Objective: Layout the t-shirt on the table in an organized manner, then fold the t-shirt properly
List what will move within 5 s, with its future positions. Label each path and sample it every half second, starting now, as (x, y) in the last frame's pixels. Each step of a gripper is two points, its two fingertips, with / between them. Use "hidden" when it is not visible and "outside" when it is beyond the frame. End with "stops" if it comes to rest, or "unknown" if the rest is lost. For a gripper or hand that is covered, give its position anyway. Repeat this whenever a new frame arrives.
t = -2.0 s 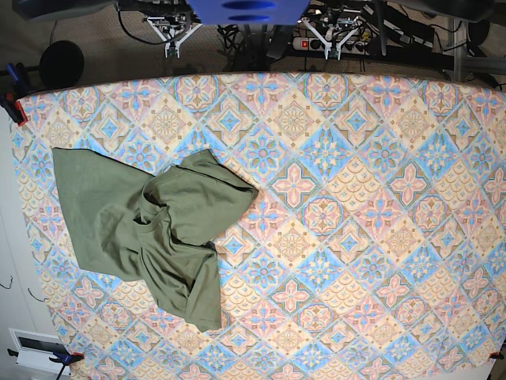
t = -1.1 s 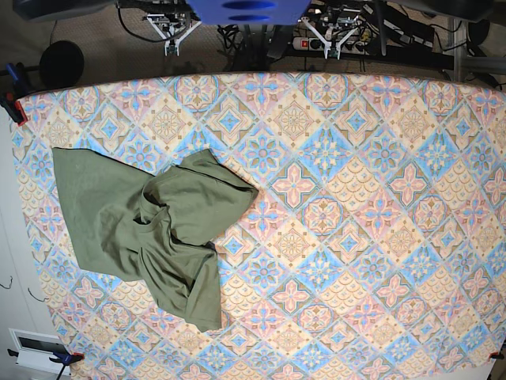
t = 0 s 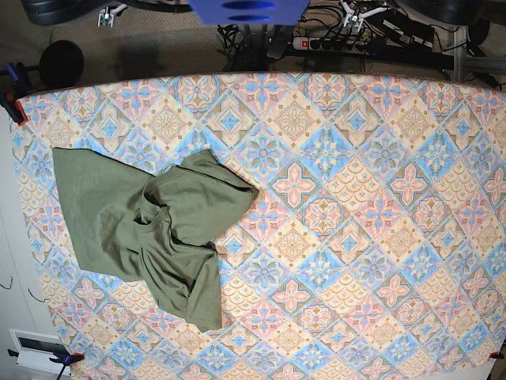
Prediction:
olive green t-shirt: (152, 224) (152, 224) (152, 224) (152, 224) (152, 224) (152, 224) (152, 224) (152, 224) (153, 225) (179, 220) (190, 216)
robot's left gripper: (351, 8)/(350, 8) (345, 35)/(344, 34) (341, 80)/(340, 80) (337, 131)/(333, 130) (330, 141)/(321, 138) (330, 140)/(321, 137) (330, 140)/(321, 137) (331, 139)/(322, 137) (330, 136)/(321, 133) (336, 128)/(327, 126) (352, 122)/(343, 119)
robot's right gripper: (120, 5)/(120, 5) (94, 38)/(94, 38) (94, 71)/(94, 71) (99, 111)/(96, 111) (146, 169)/(135, 169) (160, 182)/(145, 182) (163, 180)/(148, 178) (160, 181)/(152, 180) (191, 205)/(190, 205) (295, 168)/(294, 168) (331, 166)/(331, 166)

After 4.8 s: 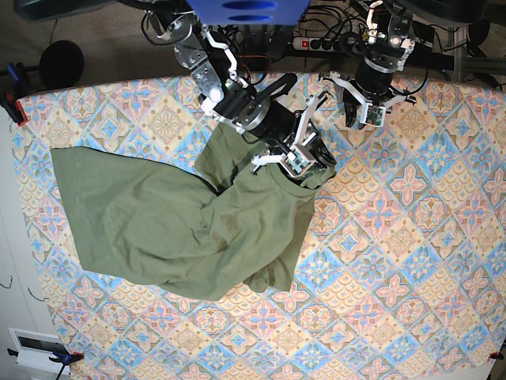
olive green t-shirt: (187, 215) (193, 217) (199, 218) (147, 240) (85, 249) (81, 227) (78, 209) stops
robot's left gripper: (353, 120)/(344, 118) (352, 115)/(343, 112) (352, 115)/(343, 112) (350, 118)/(342, 116) (345, 122)/(336, 119) (311, 144)/(302, 141) (298, 146)/(289, 143) (292, 144)/(283, 141) stops
robot's right gripper: (327, 153)/(327, 154) (347, 203)/(346, 204) (320, 290)/(319, 291) (179, 356)/(178, 356) outside outside (64, 258)/(64, 258) (33, 249)/(21, 245) (51, 212)/(35, 208) (122, 174)/(107, 176) (126, 176)/(111, 177)

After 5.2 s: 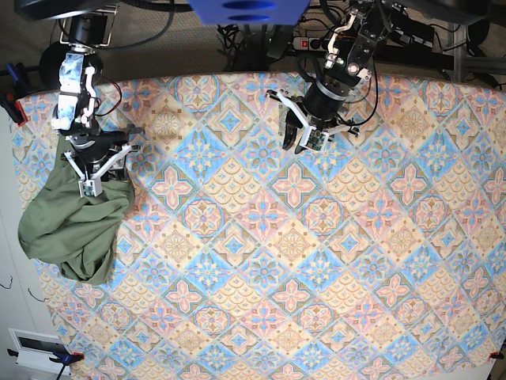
olive green t-shirt: (77, 211) (77, 211) (101, 207) (189, 201) (228, 193) (243, 197) (247, 196) stops
robot's left gripper: (293, 144)/(284, 140) (293, 144)/(285, 140) (293, 144)/(284, 140) (306, 133)/(298, 129) (311, 126)/(303, 122) (317, 128)/(308, 123) (357, 150)/(335, 147) (341, 156)/(322, 157) (311, 163)/(301, 163) (307, 155)/(306, 155) (308, 150)/(308, 150)
robot's right gripper: (127, 168)/(112, 169) (128, 161)/(113, 161) (162, 169)/(160, 170) (249, 197)/(248, 198) (261, 208)/(260, 209) (264, 194)/(253, 202) (254, 200)/(243, 207) (253, 200)/(242, 207) (251, 202)/(240, 209) (264, 177)/(254, 186) (267, 166)/(261, 178)

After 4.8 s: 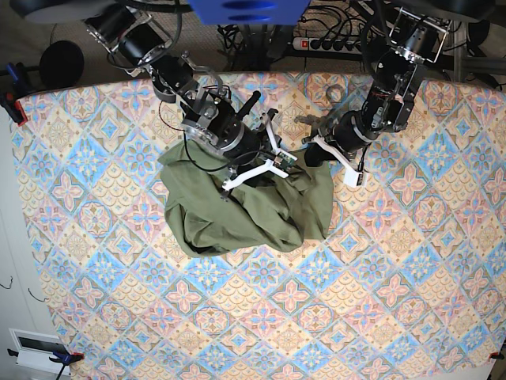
olive green t-shirt: (247, 196) (247, 196) (248, 198) (249, 199) (237, 192) (224, 185) (216, 179) (215, 176) stops
robot's left gripper: (308, 152)/(307, 152) (308, 148)/(307, 148) (308, 148)/(307, 148) (313, 147)/(312, 147) (351, 157)/(350, 157) (378, 161)/(378, 161) (389, 163)/(388, 163) (382, 147)/(381, 147) (369, 137)/(368, 136) stops
robot's right gripper: (271, 168)/(264, 180) (268, 161)/(261, 173) (270, 154)/(261, 172) (246, 199)/(246, 200) (157, 199)/(156, 199) (92, 200)/(91, 201) (61, 190)/(58, 191) (96, 193)/(79, 198) (169, 223)/(157, 237) (166, 222)/(159, 237) (158, 210)/(150, 225)

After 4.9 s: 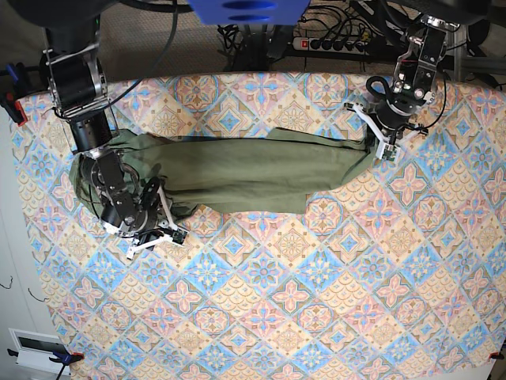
olive green t-shirt: (212, 176) (212, 176) (212, 176) (213, 176) (219, 192) (230, 229) (269, 256) (348, 219) stops
robot's left gripper: (369, 137)/(368, 137) (369, 137)/(368, 137) (369, 137)/(368, 137) (372, 141)/(372, 141) (402, 189)/(401, 189) (462, 241)/(461, 241) outside (487, 270)/(486, 269) (498, 236)/(497, 235) (491, 221)/(490, 221) (488, 218)/(487, 218)
robot's right gripper: (159, 211)/(151, 226) (159, 208)/(156, 224) (158, 209)/(158, 213) (144, 218)/(143, 221) (93, 263)/(92, 264) (8, 272)/(6, 273) outside (77, 276)/(76, 276) (192, 243)/(180, 254) (242, 245)/(231, 255) (272, 245)/(254, 261)

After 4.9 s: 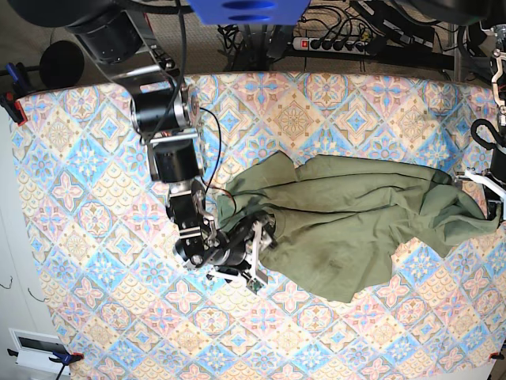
olive green t-shirt: (348, 218) (348, 218) (343, 217) (321, 216) (298, 214) (285, 213) (285, 213) (285, 213) (273, 218) (258, 225) (238, 269)
robot's left gripper: (489, 219)/(488, 219) (489, 218)/(488, 218) (489, 218)/(488, 218) (486, 215)/(485, 215) (468, 205)/(467, 205) (468, 206)/(467, 206) (467, 201)/(466, 201) (467, 201)/(466, 201) (468, 204)/(467, 204) (484, 243)/(483, 243) (482, 308)/(481, 308)
robot's right gripper: (266, 236)/(249, 252) (275, 244)/(256, 257) (278, 226)/(264, 235) (240, 217)/(238, 218) (187, 216)/(184, 218) (194, 235)/(176, 248) (202, 251)/(185, 261) (203, 248)/(191, 254) (184, 249)/(184, 249) (103, 293)/(102, 293) (24, 336)/(23, 336)

